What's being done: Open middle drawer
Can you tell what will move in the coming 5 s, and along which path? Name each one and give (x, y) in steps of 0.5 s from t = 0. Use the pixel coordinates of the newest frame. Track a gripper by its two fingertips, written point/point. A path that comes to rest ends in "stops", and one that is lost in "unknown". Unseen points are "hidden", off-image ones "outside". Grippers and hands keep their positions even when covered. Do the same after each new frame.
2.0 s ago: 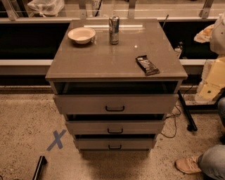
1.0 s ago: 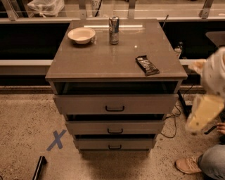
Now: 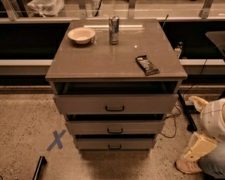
robot gripper: (189, 98)/(182, 159) (184, 110)/(179, 164) (179, 122)/(175, 169) (172, 126)/(171, 172) (162, 127)/(163, 173) (164, 127)/(162, 174) (165, 128)/(161, 176) (161, 125)/(159, 172) (153, 121)/(155, 165) (148, 120)/(151, 160) (146, 119)/(148, 157)

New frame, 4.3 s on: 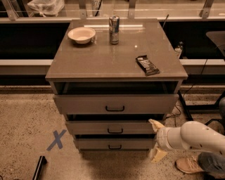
grey drawer with black handle: (115, 125) (115, 125) (115, 125) (115, 125) (115, 125) (115, 125) (115, 125) (115, 125) (115, 126) (115, 129) (115, 131)
robot gripper: (149, 120)/(152, 161) (146, 119)/(149, 158) (144, 118)/(146, 155) (141, 117)/(143, 152) (140, 116)/(140, 148) (138, 116)/(138, 145) (138, 117)/(137, 145) (138, 118)/(137, 145) (138, 120)/(137, 147) (139, 126)/(140, 152) (143, 131)/(146, 157)

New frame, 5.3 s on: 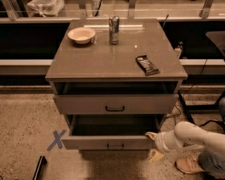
grey drawer with black handle: (115, 133) (115, 133) (115, 133) (115, 133) (115, 133) (115, 134) (115, 137) stops
robot gripper: (146, 134)/(150, 161) (150, 133)/(155, 167) (155, 133)/(160, 174) (150, 131)/(156, 169) (143, 134)/(149, 164) (142, 136)/(146, 162) (141, 142)/(147, 163) (143, 142)/(150, 166) (145, 138)/(156, 175) (144, 140)/(153, 172) (143, 142)/(150, 168)

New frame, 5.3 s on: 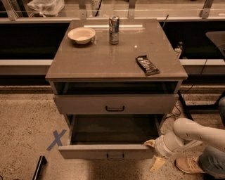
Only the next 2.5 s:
grey drawer with black handle: (115, 137) (115, 139) (115, 141) (115, 142) (115, 144) (115, 145)
robot gripper: (144, 144)/(150, 171) (144, 146)/(152, 174) (144, 150)/(152, 174) (145, 146)/(156, 176) (147, 141)/(160, 179) (148, 138)/(162, 179)

